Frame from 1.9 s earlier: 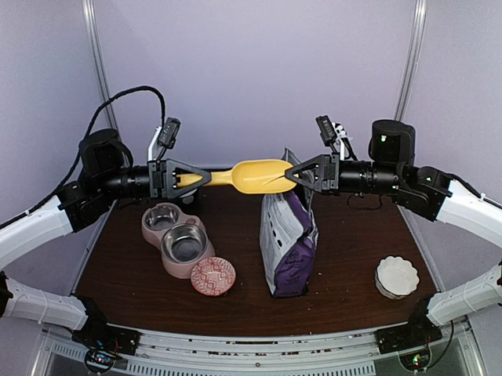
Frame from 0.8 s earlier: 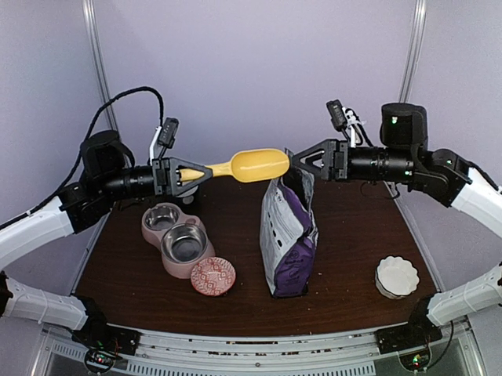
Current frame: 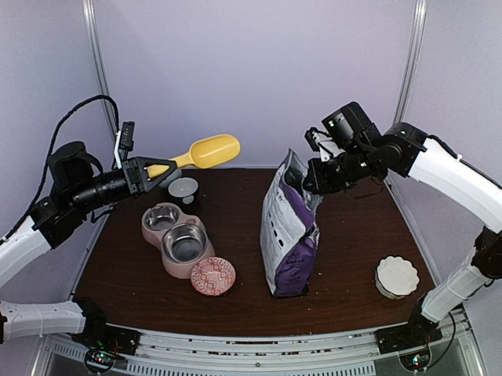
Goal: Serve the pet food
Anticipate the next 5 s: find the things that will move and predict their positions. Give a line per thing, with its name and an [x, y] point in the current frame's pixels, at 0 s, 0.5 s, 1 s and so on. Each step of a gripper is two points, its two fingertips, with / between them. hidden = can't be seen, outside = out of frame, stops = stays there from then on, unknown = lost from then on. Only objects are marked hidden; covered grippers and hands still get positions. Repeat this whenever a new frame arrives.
yellow plastic scoop: [201, 155] [198, 159] [199, 181] [207, 231] [223, 256] [253, 244] [260, 244] [260, 245] [267, 243] [275, 240] [279, 239]
purple and white pet food bag: [289, 228] [317, 204] [303, 233] [297, 245] [292, 245] [289, 245] [286, 246] [283, 244] [282, 240] [280, 235] [282, 235]
robot's left gripper: [173, 166]/[175, 164] [170, 170]/[173, 167] [169, 182]/[171, 180] [177, 232]/[180, 232] [196, 255]/[199, 256] [223, 237]/[229, 240] [225, 239]/[233, 242] [222, 242]/[229, 245] [221, 240]/[228, 241] [235, 235]/[242, 236] [255, 237]/[260, 237]
robot's right gripper: [305, 185]/[307, 185] [328, 154]/[329, 154] [283, 209]/[283, 209] [259, 242]/[259, 241] [255, 238]/[255, 238] [245, 236]/[246, 235] [241, 233]/[242, 233] [265, 211]/[294, 209] [322, 227]/[347, 231] [312, 240]/[327, 243] [313, 241]/[327, 244]

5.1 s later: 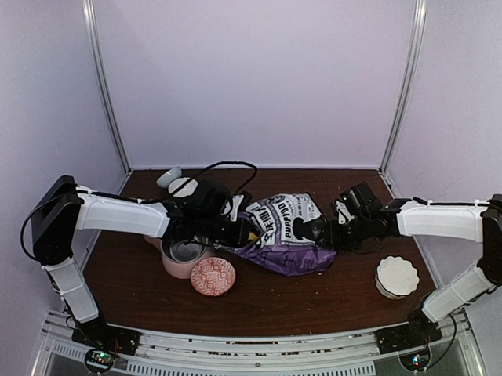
yellow plastic scoop: [279, 240] [278, 229] [275, 226] [274, 225] [272, 222] [263, 215] [261, 210] [258, 207] [242, 202] [217, 197] [190, 192]
purple and white pet food bag: [283, 235] [289, 237] [291, 237] [291, 236] [296, 235] [302, 232] [305, 230] [307, 229] stops
robot's left gripper: [257, 240]/[262, 240] [259, 224]/[264, 224] [254, 222]/[258, 222] [254, 222]/[258, 222] [252, 220]/[256, 219] [241, 215]/[244, 214] [236, 214]/[237, 210] [229, 211]/[229, 207] [225, 210]/[223, 206] [205, 197]/[203, 193] [165, 204]/[164, 199]
robot's right gripper: [315, 243]/[329, 246] [319, 230]/[344, 234] [284, 192]/[312, 191] [250, 210]/[277, 203] [264, 206]/[271, 204] [290, 197]/[290, 196] [294, 194]/[295, 194] [303, 191]/[304, 191] [304, 190]/[305, 190] stops

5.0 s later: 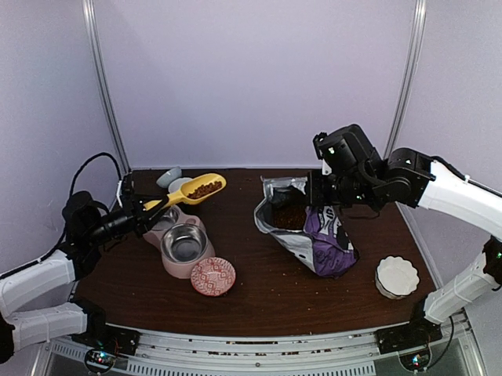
yellow plastic scoop: [193, 192] [155, 201] [140, 215] [140, 225] [138, 219] [135, 213] [134, 207] [135, 206] [139, 199] [203, 196] [226, 234]
purple and white pet food bag: [308, 227] [309, 227] [309, 226] [309, 226] [309, 226] [309, 226] [309, 226] [309, 226] [307, 228] [294, 237] [287, 244]
robot's left gripper: [168, 203]/[167, 198] [132, 212]/[131, 206] [123, 227]/[123, 222] [124, 231]/[125, 226] [120, 225]/[123, 220] [118, 217]/[121, 213] [119, 208]/[123, 205] [120, 206]/[125, 204] [121, 197]/[127, 197] [174, 198]/[176, 199] [203, 233]/[207, 234]
robot's right gripper: [307, 188]/[308, 188] [307, 188]/[308, 188] [308, 187]/[308, 187] [307, 187]/[307, 187] [306, 187]/[307, 187] [306, 187]/[307, 187] [306, 187]/[307, 187] [306, 187]/[307, 187] [303, 190]/[303, 190] [268, 205]/[268, 205] [249, 213]/[250, 213]

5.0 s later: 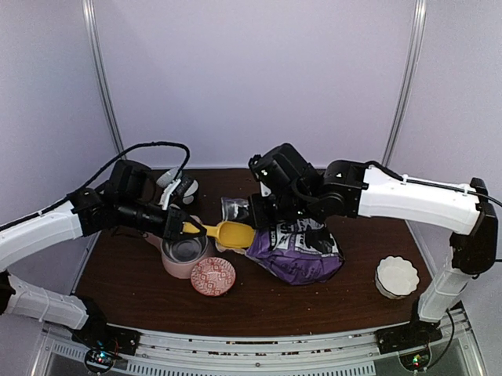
yellow plastic scoop: [225, 233] [236, 244] [232, 246] [239, 247] [255, 240] [266, 230] [274, 221] [271, 209] [266, 208] [259, 204] [250, 194]
purple and white pet food bag: [287, 244] [280, 247] [272, 248] [272, 248] [276, 243] [280, 239] [287, 237] [298, 230] [302, 228] stops
robot's left gripper: [201, 232]/[205, 233] [216, 242]/[221, 242] [210, 240]/[216, 240] [214, 244]/[220, 243] [241, 238]/[246, 237] [254, 228]/[258, 226] [253, 218]/[257, 216] [252, 210]/[255, 208] [248, 210]/[250, 208] [231, 209]/[232, 205] [218, 201]/[217, 197]
robot's right gripper: [251, 212]/[252, 211] [236, 208]/[258, 204] [308, 207]/[337, 209] [312, 241]/[329, 243] [312, 247]/[322, 249] [313, 247]/[325, 249] [311, 217]/[338, 223] [275, 180]/[302, 182] [286, 189]/[290, 189] [300, 189]/[301, 189] [304, 188]/[305, 188]

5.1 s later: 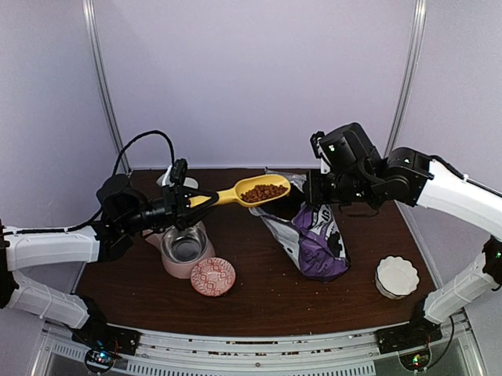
yellow plastic scoop: [249, 193] [239, 187] [202, 198] [174, 215] [167, 237] [164, 238] [157, 234] [150, 232] [147, 228] [202, 197] [221, 214]
purple and white pet food bag: [305, 226] [305, 226] [305, 225] [305, 225] [305, 225] [306, 224] [307, 223] [307, 223] [307, 223] [295, 235] [290, 241]
robot's left gripper: [218, 201]/[217, 196] [209, 196]/[208, 191] [170, 204]/[169, 199] [145, 223]/[146, 217] [144, 243]/[146, 238] [142, 243]/[144, 238] [137, 236]/[141, 232] [130, 228]/[134, 227] [127, 229]/[132, 228] [175, 191]/[177, 191] [193, 221]/[197, 220]
robot's right gripper: [305, 188]/[306, 188] [306, 187]/[307, 187] [308, 187]/[309, 187] [309, 187]/[310, 187] [309, 186]/[310, 186] [311, 186]/[312, 186] [312, 185]/[313, 185] [312, 185]/[313, 185] [312, 185]/[313, 185] [279, 199]/[280, 199] [265, 207]/[266, 207]

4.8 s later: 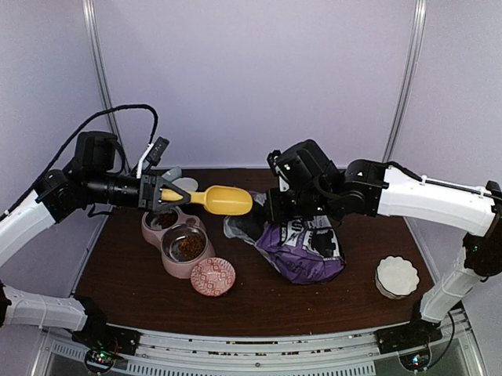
yellow plastic scoop: [216, 200] [228, 230] [230, 246] [242, 248] [262, 241] [274, 229] [276, 221] [274, 214] [274, 211] [266, 208] [256, 203]
purple and white pet food bag: [291, 239] [288, 243] [276, 247] [274, 248] [279, 246] [283, 243] [287, 240] [296, 236] [298, 234] [301, 232] [305, 229]
robot's left gripper: [187, 199]/[190, 199] [206, 228]/[211, 227] [209, 243]/[215, 243] [218, 244]/[224, 244] [252, 241]/[258, 241] [261, 231]/[265, 230] [257, 220]/[260, 218] [254, 212]/[257, 211] [253, 213]/[256, 211] [248, 213]/[251, 211] [226, 209]/[226, 205]
robot's right gripper: [266, 206]/[267, 206] [255, 207]/[268, 205] [307, 199]/[337, 202] [315, 242]/[333, 246] [316, 251]/[328, 254] [316, 251]/[329, 254] [316, 238]/[339, 244] [285, 203]/[309, 205] [269, 202]/[296, 200] [279, 194]/[282, 194] [297, 191]/[298, 191]

